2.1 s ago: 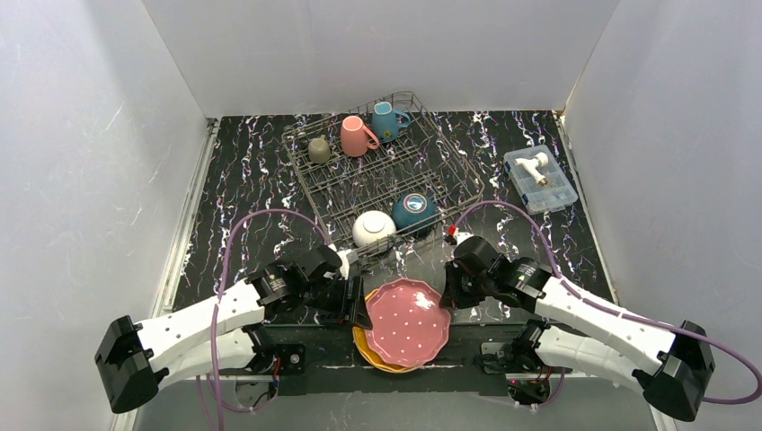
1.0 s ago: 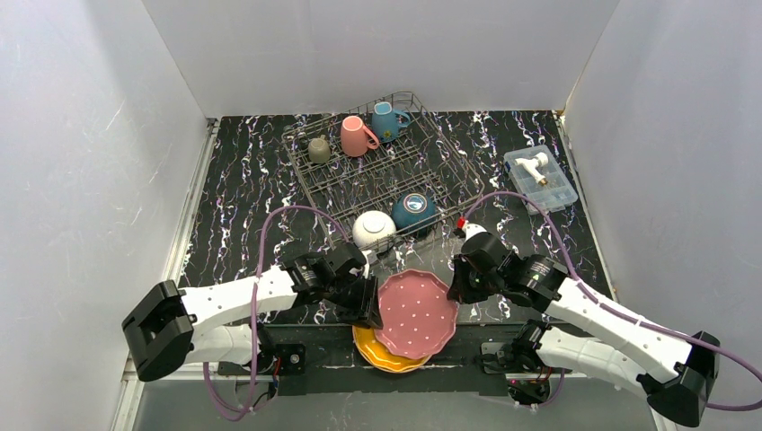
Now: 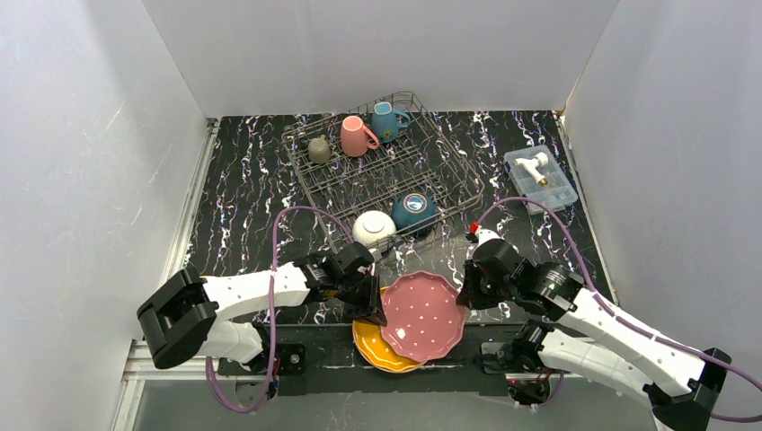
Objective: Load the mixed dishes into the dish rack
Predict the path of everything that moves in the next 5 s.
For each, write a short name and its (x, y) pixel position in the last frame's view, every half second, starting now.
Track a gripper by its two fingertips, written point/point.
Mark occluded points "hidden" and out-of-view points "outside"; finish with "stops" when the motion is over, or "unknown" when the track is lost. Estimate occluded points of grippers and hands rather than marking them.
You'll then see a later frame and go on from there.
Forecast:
robot's right gripper: (458, 300)/(459, 300) (456, 304)/(463, 303) (454, 307)/(469, 307) (453, 317)/(470, 317) (441, 321)/(456, 323) (441, 321)/(452, 323) (441, 320)/(449, 322) (437, 313)/(443, 314) (435, 303)/(441, 304) (439, 310)/(446, 310) (443, 313)/(450, 313)

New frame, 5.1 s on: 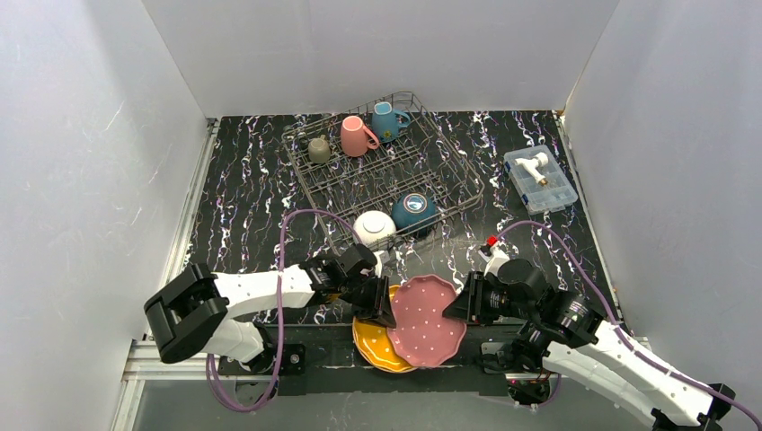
pink dotted plate: (426, 321) (428, 321) (429, 321) (429, 319) (430, 313) (431, 299) (430, 270) (415, 219) (405, 175) (404, 150) (406, 138)
robot's left gripper: (390, 325)/(394, 325) (392, 327)/(393, 327) (392, 327)/(393, 327) (392, 327)/(393, 327) (388, 324)/(398, 324) (373, 308)/(388, 311) (355, 292)/(369, 297) (344, 291)/(354, 296) (335, 291)/(345, 297) (332, 291)/(341, 297) (328, 288)/(337, 295)
robot's right gripper: (443, 313)/(450, 313) (443, 313)/(451, 313) (444, 313)/(450, 313) (444, 312)/(450, 313) (445, 300)/(451, 300) (447, 287)/(454, 287) (444, 254)/(453, 254) (435, 216)/(445, 215) (418, 178)/(428, 176) (412, 147)/(422, 146) (409, 128)/(418, 126)

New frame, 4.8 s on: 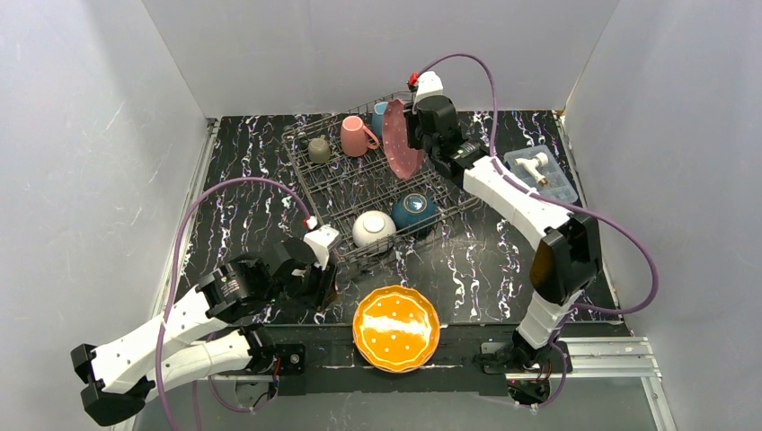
pink dotted plate: (402, 139) (411, 135) (418, 131) (422, 130) (421, 135) (418, 138) (417, 140) (418, 141) stops
robot's right gripper: (409, 126)/(418, 124) (416, 120)/(425, 118) (426, 112)/(434, 109) (427, 115)/(435, 112) (425, 121)/(433, 118) (423, 123)/(430, 120) (416, 124)/(424, 120) (417, 124)/(424, 120) (417, 125)/(425, 121) (418, 125)/(426, 121) (417, 121)/(434, 112)

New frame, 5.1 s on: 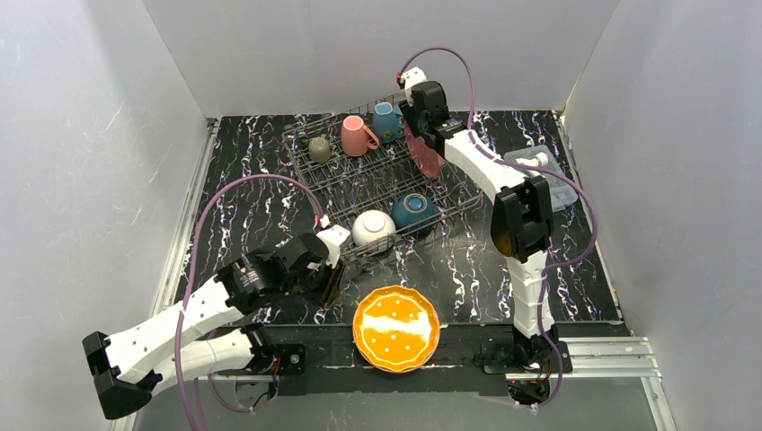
robot's left gripper: (332, 287)/(339, 292) (331, 287)/(339, 292) (327, 283)/(339, 292) (319, 277)/(343, 296) (315, 275)/(344, 296) (320, 284)/(346, 297) (329, 303)/(346, 308) (344, 310)/(355, 313) (354, 310)/(359, 312) stops
robot's right gripper: (417, 121)/(434, 112) (416, 117)/(436, 107) (413, 112)/(441, 102) (419, 148)/(452, 140) (431, 174)/(464, 167) (435, 203)/(461, 198) (435, 244)/(453, 242) (427, 276)/(441, 274) (424, 281)/(437, 278) stops

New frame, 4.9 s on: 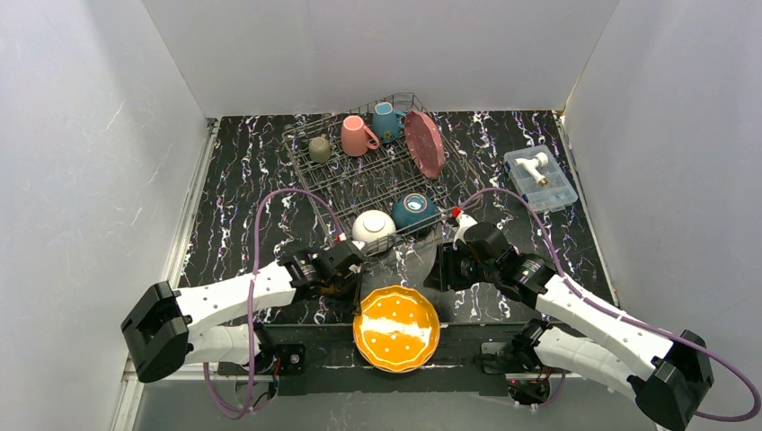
orange dotted plate: (395, 329) (392, 327) (384, 327) (377, 327) (372, 327) (369, 327) (372, 328) stops
plain pink plate: hidden (396, 330) (389, 330) (383, 330) (377, 330) (377, 329) hidden hidden hidden hidden hidden
robot's left gripper: (359, 312)/(360, 312) (355, 311)/(355, 311) (343, 314)/(343, 314) (336, 317)/(337, 317) (332, 315)/(333, 316) (330, 314)/(330, 314) (328, 308)/(328, 308) (323, 309)/(323, 309) (324, 316)/(336, 318) (332, 317)/(343, 319) (337, 316)/(344, 318)
robot's right gripper: (423, 283)/(436, 281) (423, 283)/(436, 281) (418, 293)/(430, 290) (408, 317)/(421, 312) (398, 323)/(412, 317) (396, 322)/(410, 316) (389, 321)/(404, 314) (387, 322)/(403, 315) (387, 315)/(403, 308) (390, 312)/(405, 305) (393, 313)/(408, 306)

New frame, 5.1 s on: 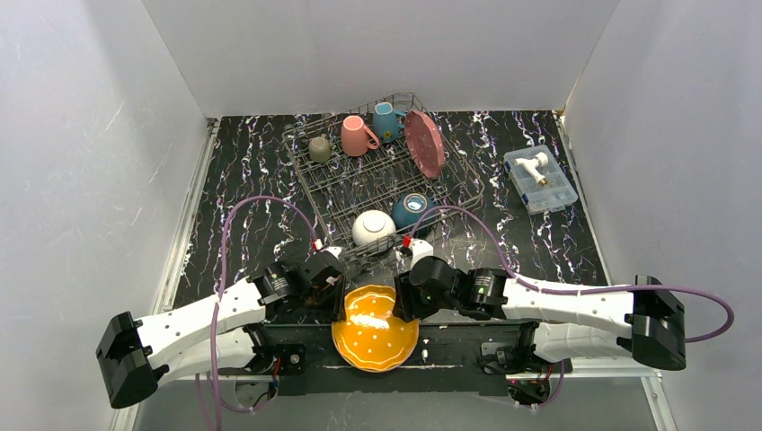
orange dotted plate: (375, 329) (375, 329) (377, 329) (384, 329) (389, 330) (390, 331) (389, 332) (391, 329) (394, 325) (398, 322) (402, 319)
robot's left gripper: (337, 316)/(344, 318) (336, 317)/(343, 318) (339, 318)/(341, 318) (346, 319)/(347, 319) (353, 319)/(353, 319) (353, 318)/(354, 319) (352, 319)/(353, 319) (342, 317)/(354, 320) (349, 317)/(361, 320) (357, 319)/(369, 322) (364, 324)/(371, 326)
robot's right gripper: (393, 313)/(408, 306) (394, 314)/(410, 308) (395, 315)/(411, 308) (403, 314)/(420, 307) (413, 314)/(431, 308) (418, 312)/(427, 309) (424, 309)/(424, 309) (424, 299)/(424, 299) (424, 293)/(425, 293) (427, 289)/(427, 289) (429, 289)/(429, 289)

